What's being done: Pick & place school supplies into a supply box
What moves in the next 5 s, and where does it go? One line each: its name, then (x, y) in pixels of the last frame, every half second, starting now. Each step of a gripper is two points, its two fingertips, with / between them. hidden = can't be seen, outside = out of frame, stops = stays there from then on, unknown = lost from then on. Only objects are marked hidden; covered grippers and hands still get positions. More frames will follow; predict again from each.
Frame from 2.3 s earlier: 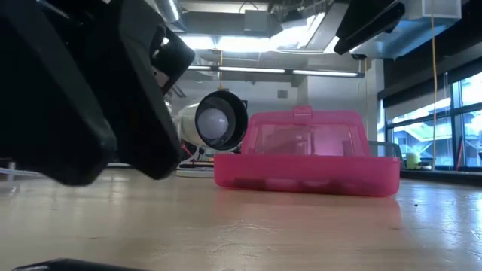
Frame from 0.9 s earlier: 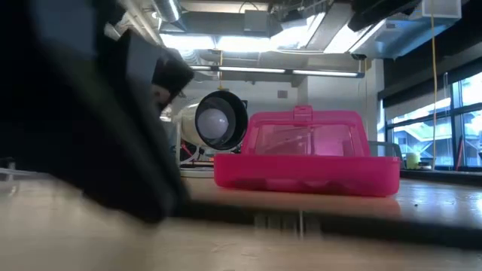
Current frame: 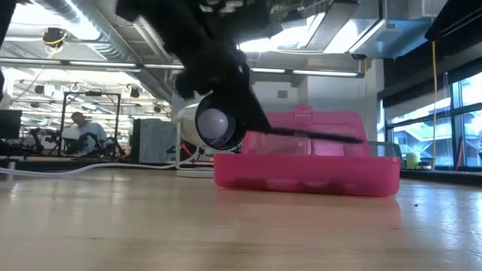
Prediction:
black pen: (310, 135) (304, 157) (298, 181) (298, 183) (298, 184) (298, 183) (294, 186) (285, 192) (275, 199) (269, 204) (268, 206)
pink plastic supply box: (307, 155) (307, 155) (307, 156) (307, 157) (307, 157) (306, 154) (303, 153) (295, 157) (287, 160) (283, 163) (283, 164)
robot's left gripper: (270, 126)/(270, 127) (264, 144)/(264, 144) (263, 174)/(263, 175) (264, 159)/(265, 161) (271, 108)/(271, 106) (265, 148)/(264, 149) (262, 164)/(261, 165) (255, 167)/(255, 167) (218, 170)/(218, 170) (191, 168)/(191, 168) (189, 169)/(189, 169)
robot's right gripper: (440, 28)/(432, 38) (440, 32)/(433, 40) (442, 34)/(435, 41) (442, 34)/(435, 42) (444, 34)/(436, 42) (463, 32)/(451, 44) (463, 33)/(450, 44) (443, 35)/(437, 43) (437, 69)/(437, 78) (415, 79)/(414, 95) (378, 126)/(383, 131)

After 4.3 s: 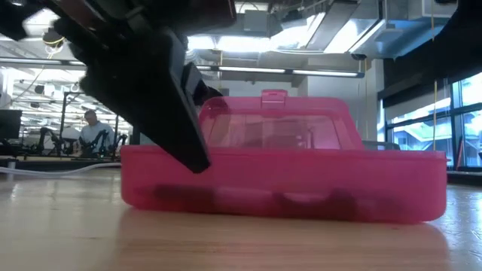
pink plastic supply box: (282, 163) (283, 164) (283, 165) (284, 164) (284, 164) (286, 154) (289, 138) (285, 129) stops
robot's left gripper: (201, 168)/(201, 168) (189, 169)/(189, 169) (188, 170)/(188, 170) (187, 170)/(187, 170) (188, 171)/(188, 171) (194, 171)/(194, 171) (204, 170)/(204, 170) (213, 168)/(213, 168) (221, 162)/(218, 163) (245, 128)/(241, 125) outside
robot's right gripper: (423, 62)/(424, 77) (395, 120)/(393, 126) (374, 157)/(381, 160) (340, 113)/(343, 124) (334, 112)/(334, 126) (333, 96)/(329, 113) (340, 70)/(332, 91) (356, 55)/(345, 80) stops

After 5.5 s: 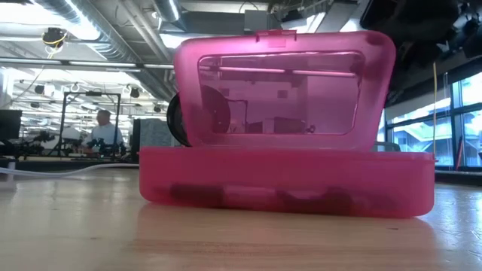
black pen: (275, 201) (273, 202) (264, 202) (259, 201) (260, 201) (233, 201) stops
pink plastic supply box: (286, 126) (285, 148) (275, 166) (269, 172) (267, 170) (241, 169) stops
robot's left gripper: outside outside (195, 137)/(194, 135) (197, 138)/(196, 135) (197, 143)/(196, 141) (185, 115)/(184, 111) outside outside (141, 2)/outside (126, 28)/(124, 24) (127, 39)/(126, 36)
robot's right gripper: (366, 37)/(351, 66) (376, 77)/(358, 107) (354, 116)/(339, 138) (339, 132)/(328, 145) (348, 131)/(336, 147) (352, 97)/(337, 117) outside outside outside/(390, 23) (425, 6)/(397, 26) (428, 13)/(401, 33)

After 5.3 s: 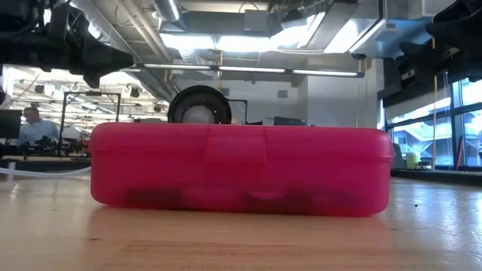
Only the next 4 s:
robot's left gripper: (133, 62)/(132, 59) (136, 70)/(135, 68) (135, 77)/(135, 75) stops
robot's right gripper: (427, 26)/(402, 44) (398, 46)/(383, 58) (378, 70)/(372, 75) stops

